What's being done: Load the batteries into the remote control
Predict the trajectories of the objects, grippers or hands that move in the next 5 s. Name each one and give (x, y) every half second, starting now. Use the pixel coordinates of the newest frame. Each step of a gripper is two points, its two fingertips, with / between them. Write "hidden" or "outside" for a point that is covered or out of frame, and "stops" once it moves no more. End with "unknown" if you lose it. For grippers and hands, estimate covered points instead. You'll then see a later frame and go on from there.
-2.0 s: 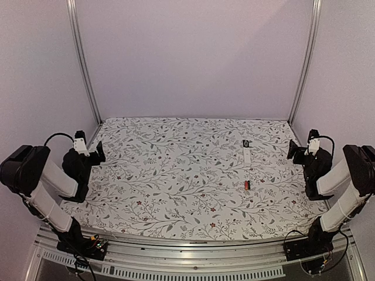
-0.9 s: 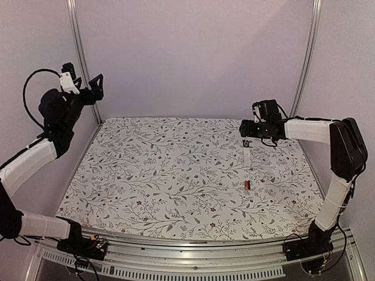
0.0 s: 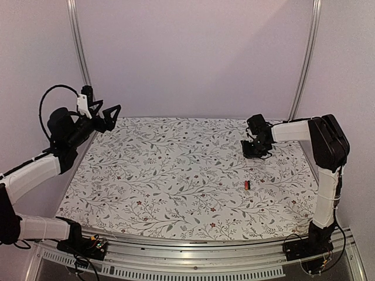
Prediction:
white remote control: (247, 153) (221, 130) (183, 127) (172, 136) (170, 134) (168, 129) (167, 128) (163, 129) (160, 133) (160, 133) (159, 129)
robot's left gripper: (103, 102)/(120, 107) (129, 106)/(140, 122) (156, 122)/(154, 147) (159, 121)/(159, 134) (162, 125)/(161, 129) (160, 118)/(161, 121) (159, 117)/(160, 120) (146, 106)/(147, 128) (152, 116)/(151, 133) (154, 121)/(154, 125) (154, 117)/(154, 121)
robot's right gripper: (245, 155)/(250, 155) (216, 129)/(219, 127) (188, 133)/(188, 127) (177, 142)/(177, 136) (175, 144)/(175, 135) (169, 144)/(179, 125) (174, 135)/(179, 128) (168, 137)/(170, 130) (166, 148)/(165, 142) (165, 149)/(168, 135) (158, 142)/(168, 122)

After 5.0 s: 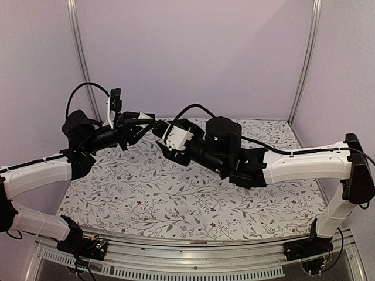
white remote control: (159, 129) (160, 127) (169, 110) (158, 123) (156, 113) (155, 101) (147, 98) (148, 98) (148, 97) (150, 101) (153, 102)
thin white battery cover: (159, 129) (160, 128) (170, 110) (160, 122) (158, 112) (156, 99) (148, 96) (150, 96) (149, 94) (152, 99) (155, 100)
robot's left gripper: (154, 117)/(154, 121) (153, 114)/(154, 122) (145, 113)/(144, 140) (156, 122)/(154, 141) (157, 128)/(157, 135) (155, 98)/(154, 100) (145, 96)/(144, 96) (148, 98)/(147, 98) (146, 95)/(145, 95) (148, 100)/(146, 99) (154, 104)/(152, 103)
robot's right gripper: (158, 142)/(168, 123) (164, 136)/(169, 128) (167, 129)/(170, 121) (160, 143)/(161, 135) (158, 148)/(159, 140) (183, 158)/(186, 120) (175, 139)/(180, 105) (166, 133)/(169, 111) (169, 114)/(171, 105) (166, 136)/(171, 108) (161, 127)/(166, 102)

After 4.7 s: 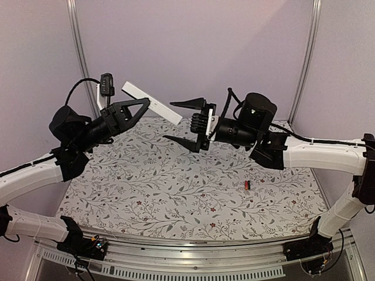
white remote control: (152, 103) (154, 101) (156, 104) (155, 103) (154, 102) (154, 102) (154, 102) (154, 107) (150, 113) (142, 113) (137, 112)
thin white battery cover: (154, 101) (156, 99) (158, 101) (156, 99) (155, 98) (155, 98) (156, 98) (158, 92) (185, 80) (204, 122) (212, 166)
robot's left gripper: (150, 101)/(149, 101) (153, 102)/(152, 102) (154, 103)/(152, 103) (151, 102)/(150, 102) (150, 101)/(150, 101) (150, 101)/(150, 101) (150, 101)/(150, 101) (151, 103)/(150, 104) (151, 112)/(151, 113) (131, 107)/(132, 109) (133, 110)/(135, 112)
robot's right gripper: (165, 135)/(170, 105) (162, 118)/(165, 105) (165, 120)/(169, 104) (174, 135)/(183, 101) (186, 120)/(192, 104) (186, 115)/(189, 107) (185, 111)/(185, 110) (186, 108)/(186, 108) (203, 88)/(203, 88) (223, 142)/(223, 142) (223, 171)/(223, 171)

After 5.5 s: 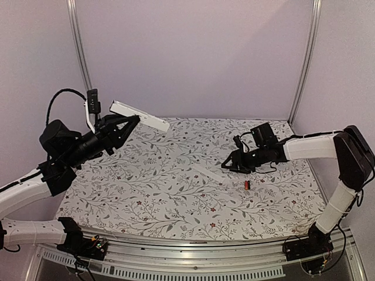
white remote control: (139, 116) (154, 144) (160, 153) (169, 159) (181, 169) (195, 196) (197, 199) stops
robot's left gripper: (137, 115)/(138, 118) (154, 141)/(153, 149) (163, 153)/(162, 163) (163, 150)/(163, 160) (120, 119)/(134, 136) (111, 122)/(127, 130) (109, 123)/(128, 129) (127, 129)/(147, 135) (136, 159)/(152, 161) (149, 153)/(166, 155) (150, 148)/(166, 149)
robot's right gripper: (222, 166)/(229, 169) (199, 150)/(198, 120) (174, 173)/(174, 151) (174, 165)/(174, 156) (190, 180)/(192, 174) (204, 206)/(206, 201) (203, 208)/(209, 198) (223, 163)/(229, 161) (243, 168)/(248, 168) (244, 179)/(248, 179) (244, 183)/(248, 183)

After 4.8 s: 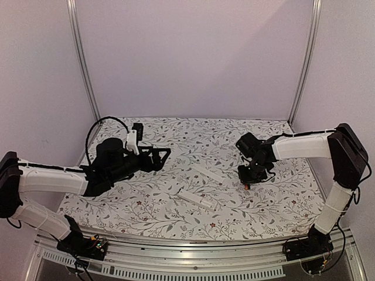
red battery: (246, 185) (246, 185) (242, 185) (235, 177) (230, 173) (223, 180) (210, 189) hidden (182, 170) stops
robot's left gripper: (152, 148)/(169, 150) (141, 148)/(156, 146) (138, 146)/(155, 149) (171, 152)/(179, 174) (190, 180)/(183, 201) (190, 192)/(183, 208) (190, 196)/(186, 207) (191, 189)/(187, 205) (177, 153)/(179, 171) (182, 156)/(181, 172) (183, 168)/(183, 170)
robot's right gripper: (244, 182)/(248, 181) (244, 185)/(247, 185) (241, 184)/(242, 184) (231, 167)/(232, 167) (230, 172)/(231, 171) (228, 175)/(229, 175) (228, 176)/(228, 176) (226, 177)/(226, 177) (224, 175)/(227, 171) (228, 173)/(232, 169) (228, 172)/(232, 168)

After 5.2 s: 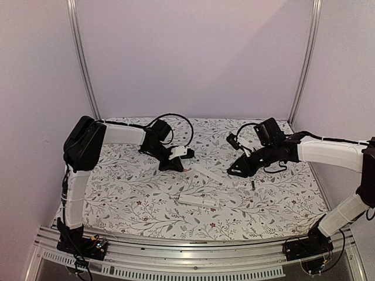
red battery: (183, 170) (201, 178) (209, 189) (210, 199) stops
robot's left gripper: (182, 170)/(182, 171) (192, 173)/(192, 173) (211, 194)/(210, 195) (209, 200)/(209, 200) (210, 200)/(210, 201) (211, 198)/(210, 203) (214, 198)/(213, 201) (202, 170)/(203, 178) (184, 146)/(195, 161) (180, 153)/(191, 168) (179, 151)/(190, 166)
robot's right gripper: (228, 172)/(233, 168) (232, 171)/(236, 167) (239, 168)/(245, 165) (240, 168)/(246, 165) (239, 168)/(245, 166) (237, 170)/(243, 167) (237, 170)/(243, 168) (252, 163)/(260, 162) (252, 177)/(261, 178) (251, 182)/(255, 183) (253, 186)/(255, 186)

